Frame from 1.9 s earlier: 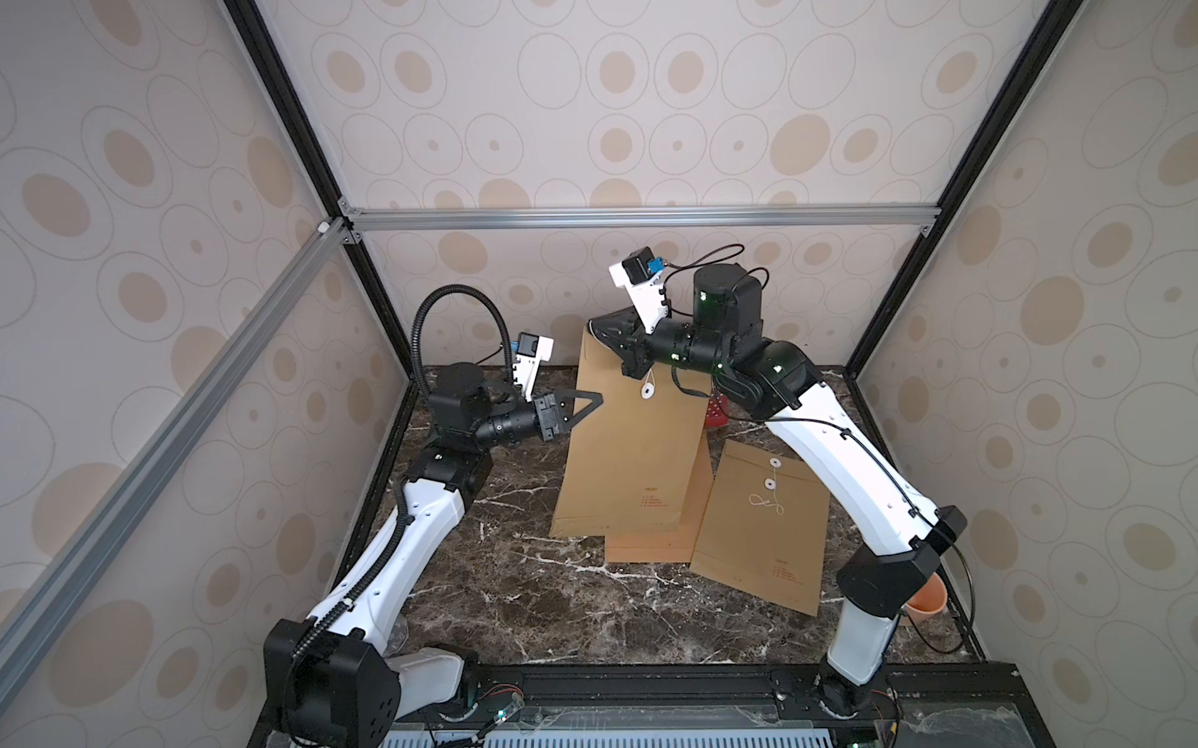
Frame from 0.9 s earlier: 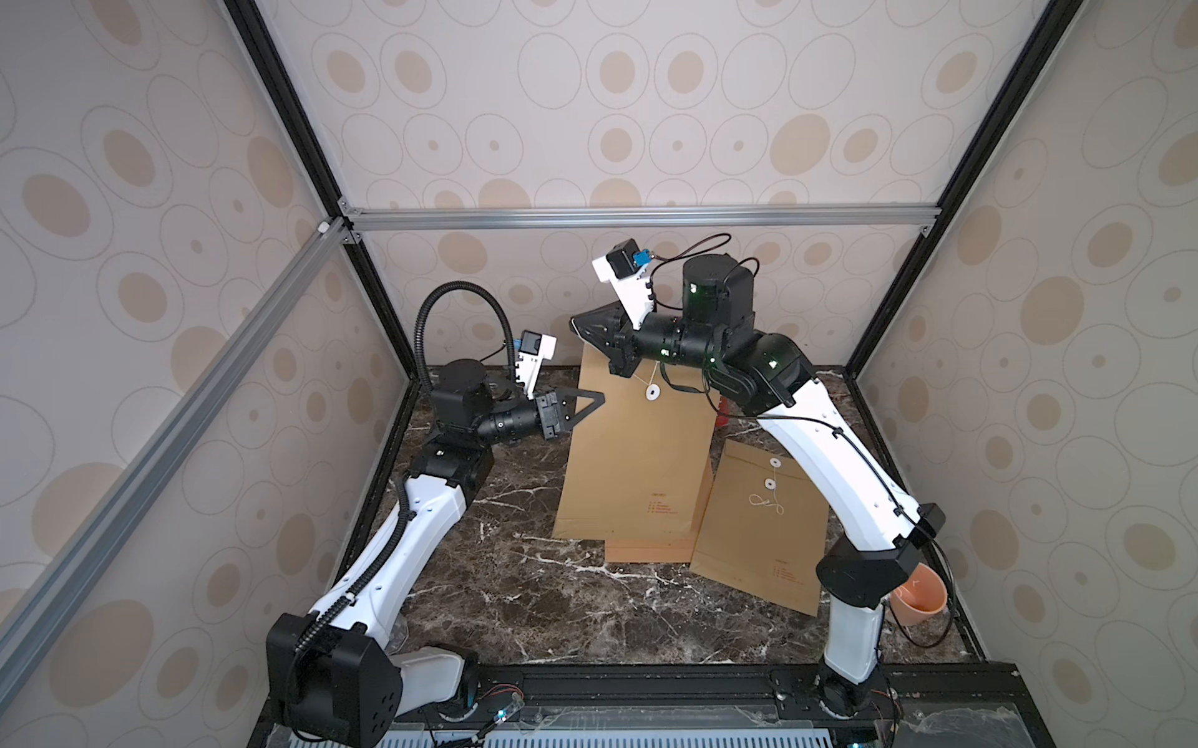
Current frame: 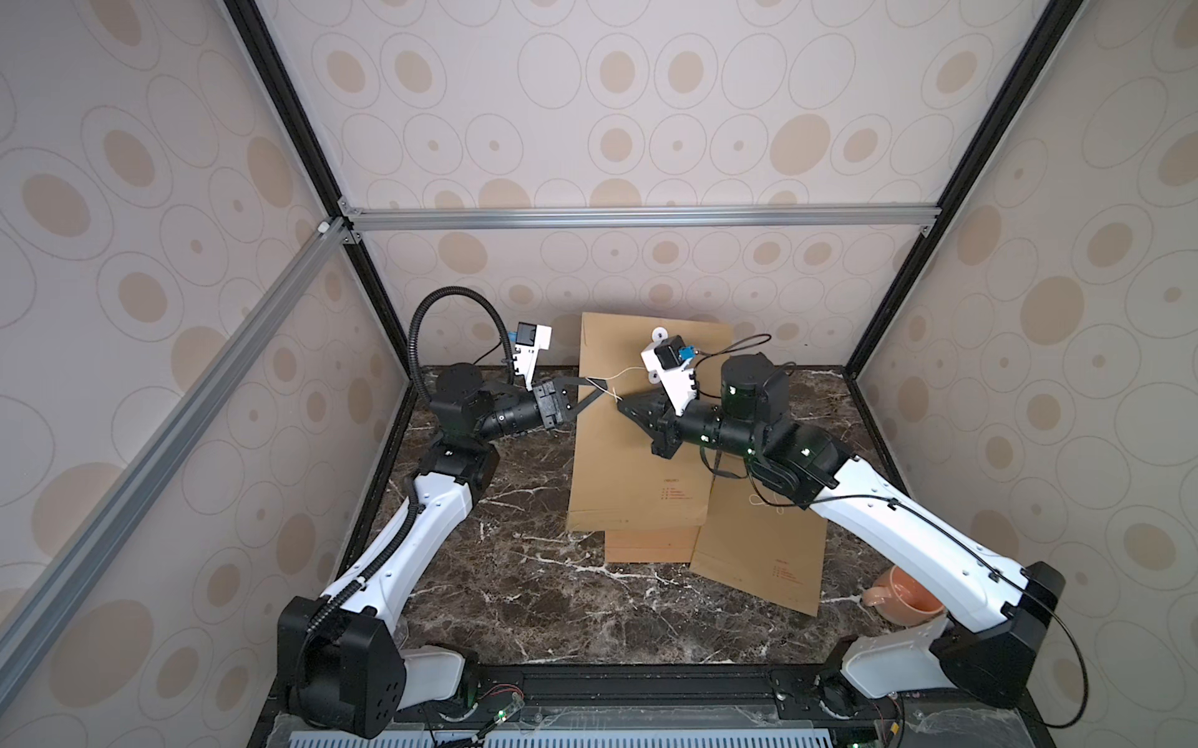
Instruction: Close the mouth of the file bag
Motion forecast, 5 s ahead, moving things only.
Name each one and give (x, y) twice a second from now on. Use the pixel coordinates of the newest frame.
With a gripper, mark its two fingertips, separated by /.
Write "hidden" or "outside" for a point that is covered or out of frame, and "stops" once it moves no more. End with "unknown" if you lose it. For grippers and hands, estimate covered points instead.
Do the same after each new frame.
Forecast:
robot's right gripper: (618, 404)/(619, 404) (648, 444)/(649, 443) (664, 449)/(665, 448) (688, 455)/(689, 454) (690, 451)/(690, 451) (724, 403)/(724, 403) (744, 372)/(745, 372) (741, 374)/(742, 374) (745, 374)/(745, 374) (750, 349)/(750, 349) (737, 381)/(737, 381)

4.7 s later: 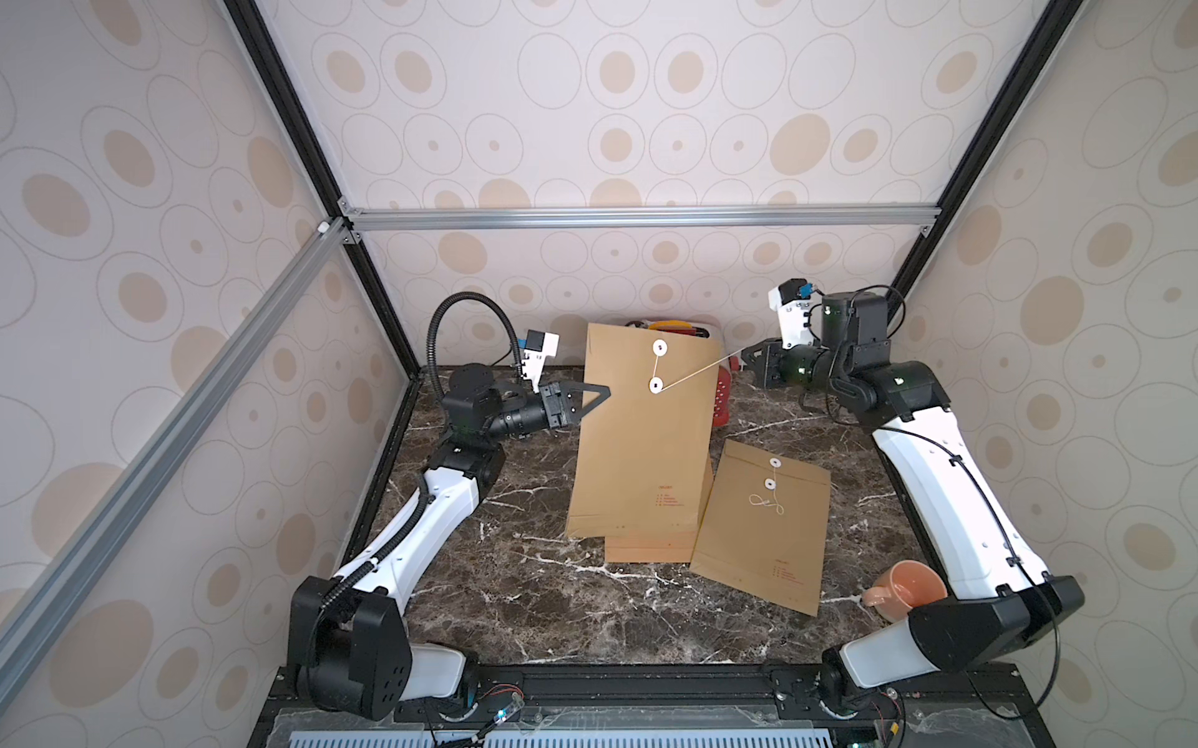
brown file bag with white buttons: (644, 432) (646, 424) (646, 422) (641, 445) (642, 453) (643, 460) (642, 462) (645, 460) (638, 458) (650, 443) (661, 434)
robot's left gripper: (608, 393)/(609, 392) (607, 379)/(608, 378) (609, 383)/(609, 383) (608, 403)/(609, 403) (613, 407)/(613, 407) (618, 416)/(619, 416) (619, 417)/(619, 417) (619, 418)/(620, 417) (620, 417)/(621, 416) (623, 403)/(623, 403) (624, 392)/(624, 392)
robot's right gripper: (744, 353)/(744, 353) (736, 389)/(736, 389) (735, 385)/(736, 385) (741, 356)/(741, 356) (706, 355)/(707, 355) (657, 346)/(658, 346) (637, 361)/(638, 361) (621, 360)/(622, 360) (614, 376)/(614, 376) (638, 420)/(638, 420) (666, 457)/(666, 456)

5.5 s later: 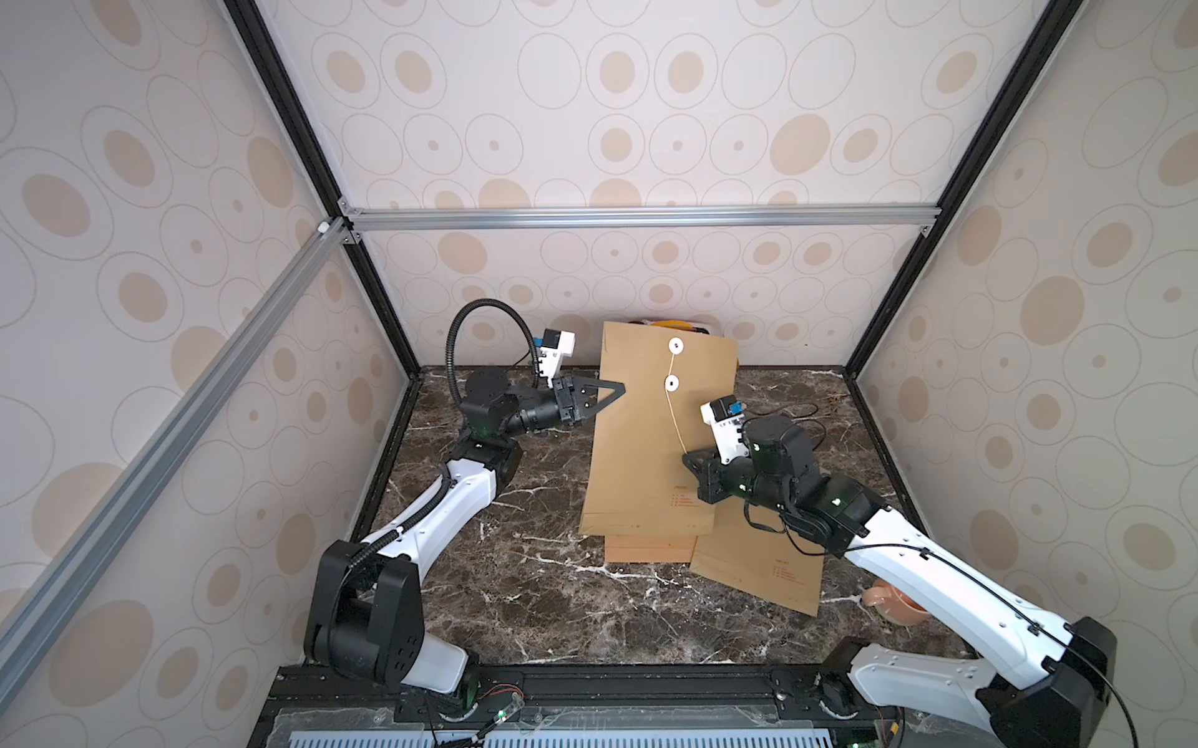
brown file bag with white buttons: (661, 432) (661, 434) (660, 436) (660, 438) (663, 441) (659, 454) (657, 460) (656, 461) (656, 461) (659, 456) (662, 453)
robot's left gripper: (624, 390)/(624, 389) (625, 390)/(625, 390) (627, 395)/(627, 394) (628, 395)/(628, 395) (628, 397)/(629, 396) (628, 411)/(628, 410) (629, 415)/(630, 414) (630, 417)/(630, 417) (631, 418)/(632, 418) (632, 416)/(632, 416) (633, 409)/(633, 408)
robot's right gripper: (685, 458)/(685, 457) (697, 456)/(698, 456) (728, 402)/(729, 402) (726, 390)/(727, 390) (736, 386)/(737, 386) (724, 382)/(724, 381) (705, 363)/(706, 362) (673, 378)/(673, 378) (644, 379)/(645, 379) (645, 410)/(645, 409) (679, 445)/(679, 445)

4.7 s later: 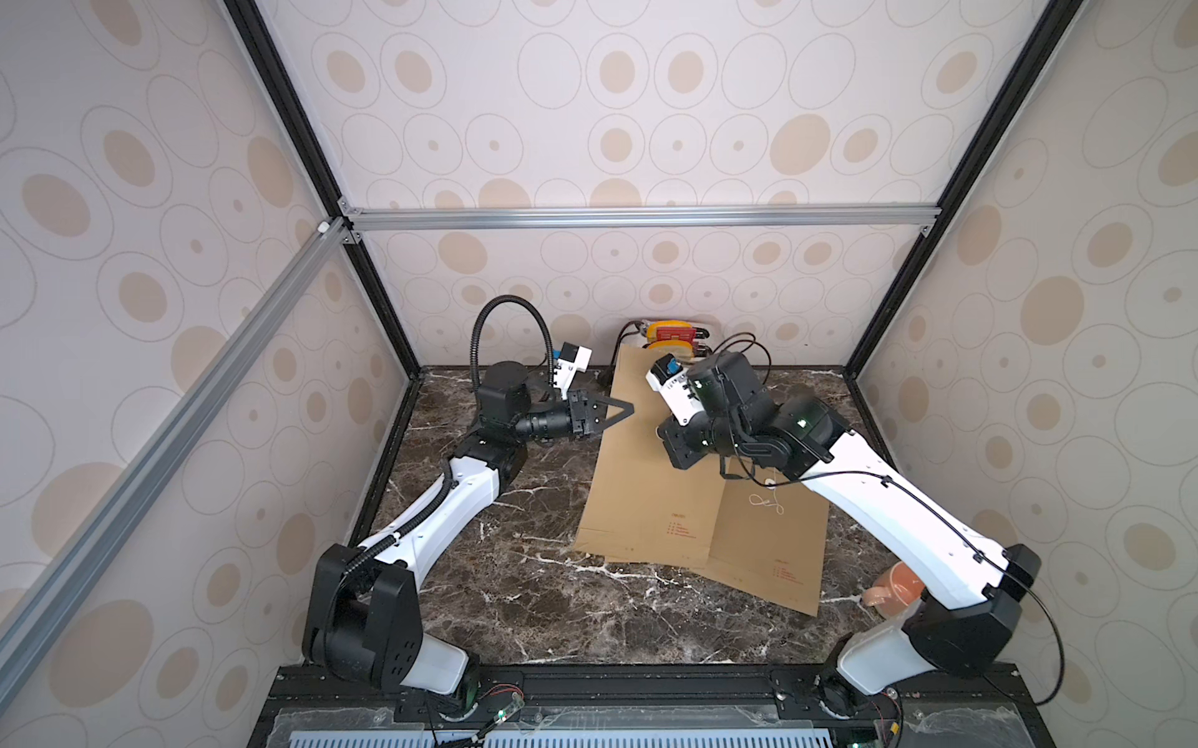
robot's right gripper: (660, 431)/(660, 431) (689, 448)/(689, 448) (720, 432)/(721, 431) (723, 402)/(723, 402) (712, 383)/(713, 383) (706, 406)/(706, 406) (725, 415)/(726, 415) (712, 377)/(713, 377) (686, 381)/(687, 380) (664, 399)/(664, 399) (668, 431)/(669, 430)

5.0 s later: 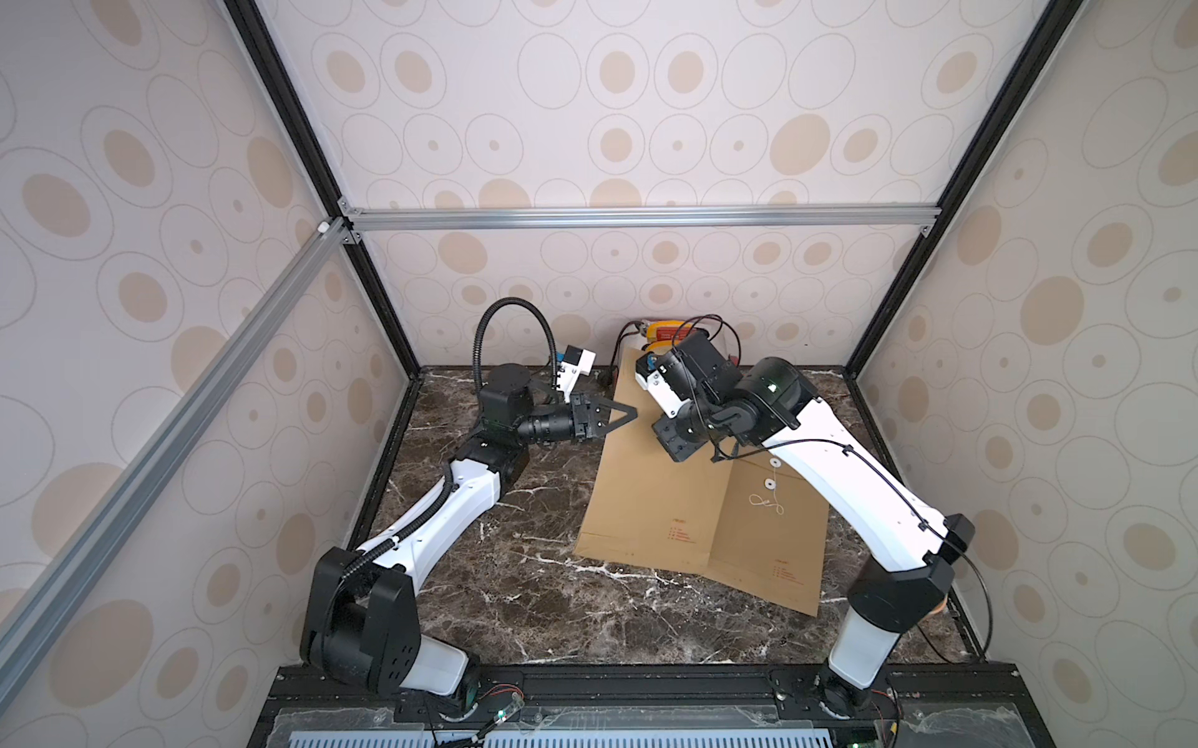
brown file bag with white buttons: (663, 460) (665, 467) (670, 454) (678, 445) (680, 442) (681, 444) (675, 464) (650, 512) (623, 535) (577, 512) (558, 508)
robot's left gripper: (636, 415)/(636, 415) (638, 416)/(638, 415) (639, 410)/(639, 410) (640, 402)/(640, 402) (639, 399)/(639, 399) (639, 402)/(639, 402) (604, 437)/(624, 430) (548, 473)/(579, 460) (533, 506)/(567, 490) (529, 521)/(564, 503) (533, 523)/(567, 507)
robot's right gripper: (668, 431)/(669, 430) (695, 450)/(696, 450) (729, 462)/(743, 456) (763, 444)/(782, 440) (757, 433)/(761, 429) (754, 430)/(754, 429) (742, 448)/(742, 448) (703, 482)/(703, 482) (674, 499)/(674, 499) (624, 481)/(624, 481) (603, 486)/(603, 486)

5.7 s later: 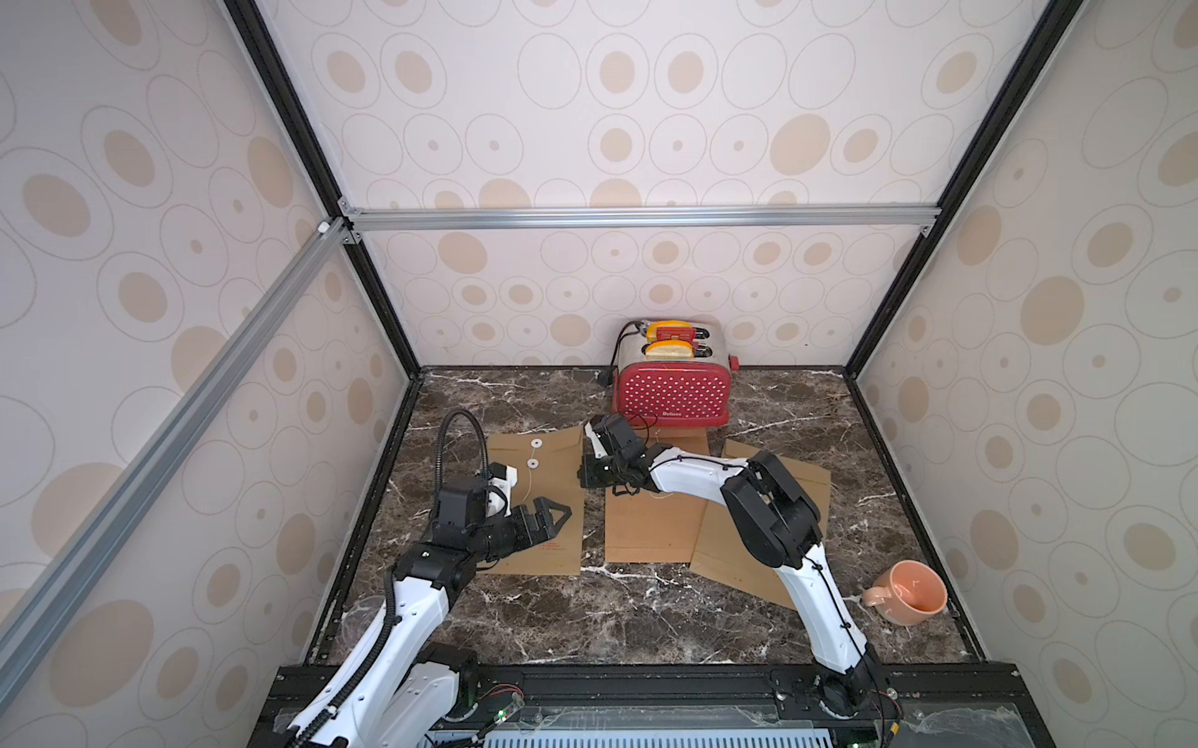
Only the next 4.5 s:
brown file bag with white buttons: (532, 501) (516, 498) (498, 503) stops
robot's left gripper: (534, 527)/(568, 512) (535, 527)/(568, 511) (535, 527)/(569, 512) (539, 516)/(572, 502) (568, 471)/(594, 453) (587, 490)/(615, 467) (582, 484)/(613, 464) (580, 494)/(612, 473) stops
robot's right gripper: (577, 475)/(577, 475) (563, 473)/(564, 473) (552, 476)/(554, 476) (568, 481)/(584, 479) (649, 504)/(666, 501) (660, 525)/(676, 523) (662, 538)/(677, 536) (640, 550)/(653, 547) (687, 517)/(703, 517) (683, 517)/(699, 517)

